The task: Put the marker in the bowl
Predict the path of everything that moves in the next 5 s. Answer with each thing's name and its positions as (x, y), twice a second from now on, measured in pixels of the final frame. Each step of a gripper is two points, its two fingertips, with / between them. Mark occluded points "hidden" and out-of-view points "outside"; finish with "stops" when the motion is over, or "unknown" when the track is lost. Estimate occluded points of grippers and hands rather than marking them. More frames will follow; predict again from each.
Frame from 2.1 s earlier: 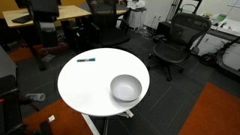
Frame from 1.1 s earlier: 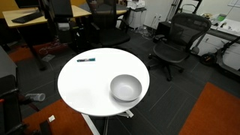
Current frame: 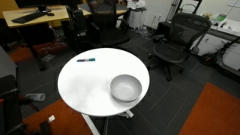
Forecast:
gripper: (85, 41)/(79, 34) (82, 41)/(78, 34) (82, 44)/(79, 36) (83, 47)/(80, 39) (83, 48)/(81, 40) (83, 53)/(82, 45) (86, 54)/(84, 46) (85, 54)/(84, 47) (88, 56)/(87, 49) (89, 59)/(89, 52) (91, 61)/(90, 54)

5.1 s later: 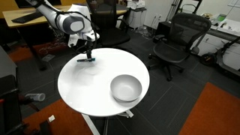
teal marker: (86, 60) (86, 60) (86, 60) (88, 54) (90, 48) (92, 43) (101, 48) (111, 52) (119, 59) (126, 69) (131, 78)
gripper: (91, 61)/(90, 54) (90, 61)/(89, 56) (90, 60)/(90, 58) (92, 60)/(92, 58) (94, 53)/(94, 52) (96, 42)/(96, 41) (104, 39)/(103, 37) (116, 48)/(115, 46) (128, 61)/(127, 58) (137, 72)/(136, 70) (137, 79)/(136, 77)

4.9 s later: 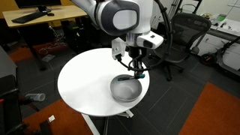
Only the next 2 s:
teal marker: (131, 78) (129, 83) (125, 91) stops
gripper: (137, 78)/(137, 76) (135, 82)/(135, 80) (135, 85)/(133, 78) (133, 74)/(129, 64) (125, 63)/(121, 54)

